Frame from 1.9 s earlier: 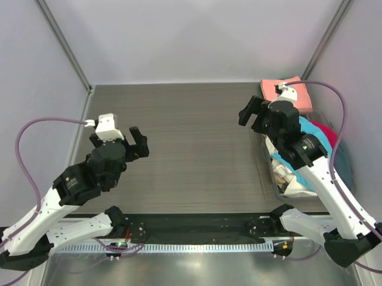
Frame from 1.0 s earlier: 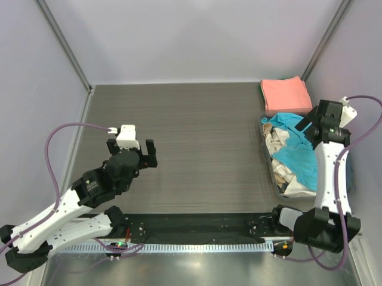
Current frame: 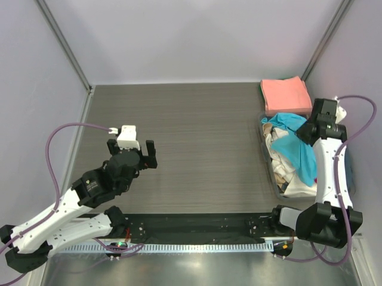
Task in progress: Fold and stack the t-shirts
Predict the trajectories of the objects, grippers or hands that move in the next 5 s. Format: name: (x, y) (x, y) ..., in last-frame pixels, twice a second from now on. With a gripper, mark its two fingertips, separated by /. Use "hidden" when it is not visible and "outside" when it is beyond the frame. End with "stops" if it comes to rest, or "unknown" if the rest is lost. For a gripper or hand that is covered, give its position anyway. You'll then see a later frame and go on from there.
turquoise t-shirt: (298, 146) (212, 112) (194, 145) (194, 156) (194, 156) (194, 156) (194, 156) (195, 156) (200, 157) (210, 159) (213, 161)
robot's left gripper: (130, 148)/(155, 149) (118, 149)/(143, 147) (108, 150)/(132, 146) (106, 149)/(132, 145) (96, 151)/(122, 145) (96, 152)/(122, 145) (96, 152)/(122, 145) (97, 151)/(123, 145) (136, 136)/(160, 135) (164, 124)/(181, 119) (193, 122)/(206, 118)
robot's right gripper: (300, 136)/(300, 136) (215, 54)/(215, 54) (252, 141)/(268, 151) (176, 146)/(193, 144) (160, 154)/(171, 150) (165, 157)/(173, 153) (169, 157)/(170, 157) (206, 142)/(206, 142) (261, 155)/(261, 155) (289, 148)/(289, 148) (280, 146)/(281, 146)

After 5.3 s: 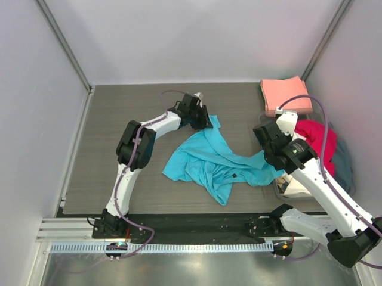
turquoise t-shirt: (215, 163) (205, 154) (193, 145) (196, 152) (196, 152) (196, 152) (203, 141) (191, 149) (181, 155) (181, 150) (174, 148)
robot's left gripper: (208, 127)/(212, 126) (175, 106)/(175, 106) (144, 124)/(165, 129) (131, 147)/(149, 142) (140, 153)/(150, 146) (148, 148)/(148, 148) (121, 112)/(121, 112) (62, 115)/(62, 115) (58, 91)/(58, 91) (109, 124)/(122, 119) (102, 121)/(121, 112)
robot's right gripper: (277, 147)/(278, 147) (273, 139)/(274, 139) (268, 143)/(268, 144) (264, 146)/(264, 146) (256, 145)/(256, 145) (254, 146)/(254, 146) (264, 116)/(265, 116) (318, 103)/(318, 103) (322, 54)/(322, 54) (214, 96)/(231, 94) (218, 91)/(238, 92)

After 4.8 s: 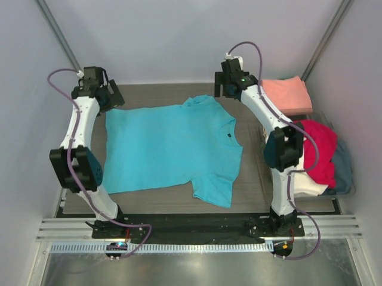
turquoise t-shirt: (174, 148) (174, 148) (174, 147) (173, 138) (171, 133) stops
robot's left gripper: (102, 114)/(121, 105) (109, 137)/(127, 127) (117, 134)/(132, 125) (116, 115)/(131, 108) (107, 111)/(125, 103) (94, 161)/(110, 146) (102, 185)/(113, 167) (99, 190)/(103, 172) (99, 173)/(101, 164) (103, 170)/(103, 170) (103, 170)/(103, 170)
robot's right gripper: (220, 94)/(239, 94) (203, 109)/(219, 111) (196, 112)/(210, 114) (198, 97)/(211, 102) (200, 98)/(214, 102) (212, 97)/(228, 101) (222, 142)/(237, 147) (221, 144)/(236, 149) (218, 153)/(234, 158) (210, 180)/(225, 183) (215, 187)/(215, 187)

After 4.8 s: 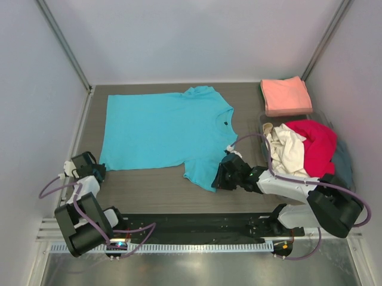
turquoise t-shirt: (171, 133) (171, 133) (169, 129) (168, 122) (167, 120) (167, 120) (167, 120) (167, 120) (170, 121) (177, 133) (182, 141)
robot's left gripper: (103, 170)/(103, 170) (102, 169)/(102, 169) (98, 160)/(98, 160) (96, 150)/(96, 150) (105, 139)/(105, 139) (97, 133)/(104, 122) (104, 162)/(112, 148) (107, 158)/(111, 146) (107, 148)/(107, 148) (103, 154)/(103, 154) (97, 163)/(107, 146)
robot's right gripper: (212, 185)/(216, 186) (219, 183)/(219, 183) (217, 159)/(217, 159) (217, 119)/(217, 119) (217, 108)/(217, 108) (216, 101)/(229, 105) (224, 131)/(237, 137) (223, 138)/(232, 142) (229, 140)/(229, 140) (241, 149)/(242, 149) (242, 151)/(255, 157)

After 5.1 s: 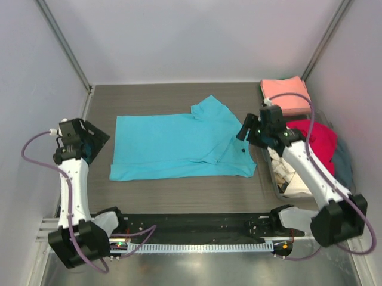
turquoise t-shirt: (184, 144) (184, 144) (184, 144) (184, 144) (184, 144) (184, 144) (184, 144) (184, 144) (184, 144) (183, 150) (183, 152)
robot's left gripper: (97, 153)/(108, 138) (111, 156)/(125, 145) (113, 155)/(126, 144) (111, 155)/(125, 145) (112, 128)/(122, 120) (115, 123)/(123, 118) (119, 118)/(120, 117) (119, 115)/(119, 115) (117, 115)/(117, 115) (111, 127)/(111, 127) (112, 133)/(112, 133)
robot's right gripper: (238, 136)/(252, 142) (213, 88)/(226, 91) (205, 92)/(218, 93) (207, 96)/(208, 96) (208, 99)/(208, 99) (208, 99)/(208, 99) (207, 99)/(207, 99) (211, 98)/(211, 98) (214, 97)/(215, 97) (228, 115)/(228, 115) (236, 133)/(236, 133)

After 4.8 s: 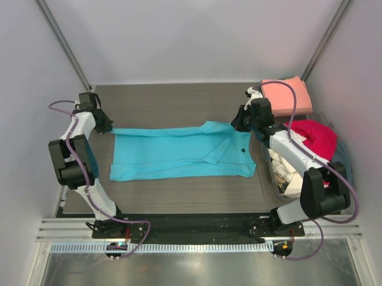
turquoise t-shirt: (183, 152) (183, 152) (182, 152) (181, 149) (179, 146) (187, 146) (193, 147) stops
robot's left gripper: (111, 130)/(111, 130) (104, 138)/(109, 134) (113, 131)/(124, 124) (130, 142)/(139, 136) (137, 155)/(146, 149) (180, 177)/(189, 172) (194, 193)/(206, 188) (167, 187)/(182, 183) (162, 193)/(177, 189) (168, 199)/(178, 196) (174, 200)/(174, 200)
robot's right gripper: (233, 123)/(233, 123) (241, 143)/(241, 143) (225, 135)/(237, 138) (222, 143)/(234, 148) (206, 117)/(217, 121) (189, 99)/(197, 104) (184, 97)/(192, 101) (175, 96)/(185, 98) (203, 107)/(218, 109) (217, 182)/(230, 185) (218, 203)/(228, 205)

